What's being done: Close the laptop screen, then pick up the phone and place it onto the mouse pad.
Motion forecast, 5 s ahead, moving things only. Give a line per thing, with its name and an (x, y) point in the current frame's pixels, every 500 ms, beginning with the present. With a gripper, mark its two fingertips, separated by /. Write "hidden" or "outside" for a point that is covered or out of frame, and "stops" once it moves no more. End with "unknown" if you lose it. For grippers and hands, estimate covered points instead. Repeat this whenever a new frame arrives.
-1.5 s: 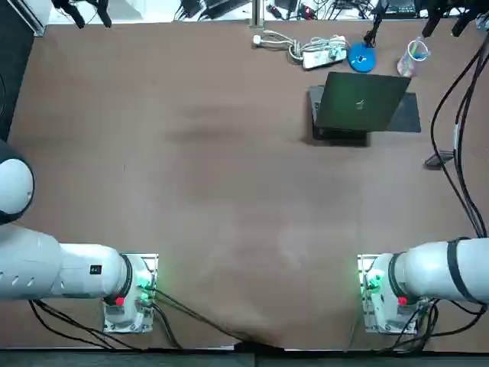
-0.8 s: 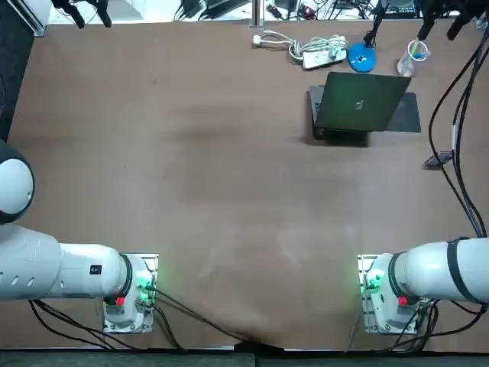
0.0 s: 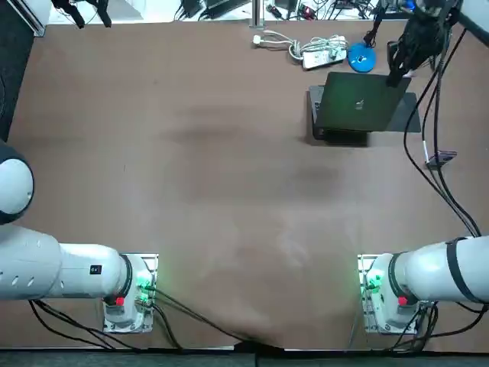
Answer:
dark gray laptop: (358, 102) (358, 100) (358, 98) (354, 96) (348, 101) (346, 108) stops
right gripper: (390, 85)/(395, 86) (379, 81)/(384, 82) (368, 78)/(373, 78) (357, 88)/(361, 89) (348, 103)/(352, 103) (354, 102)/(358, 103) (384, 100)/(388, 102) (426, 107)/(428, 112) (454, 116)/(455, 125) (452, 128)/(452, 141) (451, 140)/(450, 157)

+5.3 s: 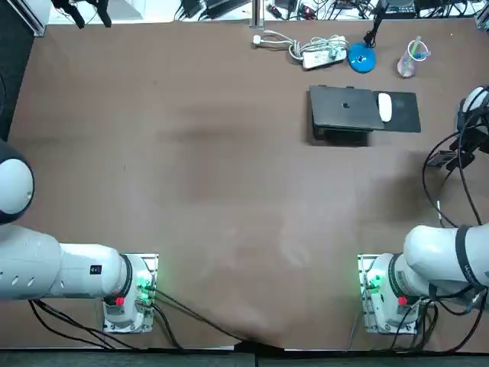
small lavender folding phone: (441, 158) (440, 156) (440, 154) (445, 113) (430, 86) (420, 86) (411, 87) (408, 89) (406, 89) stops
right gripper: (451, 148)/(449, 168) (446, 150)/(445, 165) (441, 151)/(441, 161) (448, 109)/(446, 120) (432, 82)/(432, 92) (421, 82)/(422, 90) (412, 83)/(414, 90) (408, 86)/(411, 93) (406, 86)/(409, 93) stops

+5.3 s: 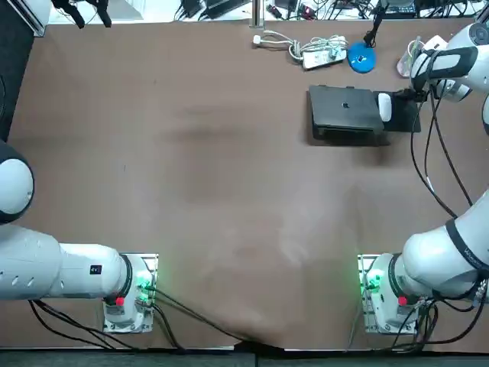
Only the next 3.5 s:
right gripper: (403, 92)/(407, 99) (414, 102)/(420, 108) (416, 86)/(426, 87) (422, 56)/(429, 54) (424, 32)/(438, 27) (422, 15)/(444, 14) (424, 13)/(450, 12) (418, 22)/(446, 19)

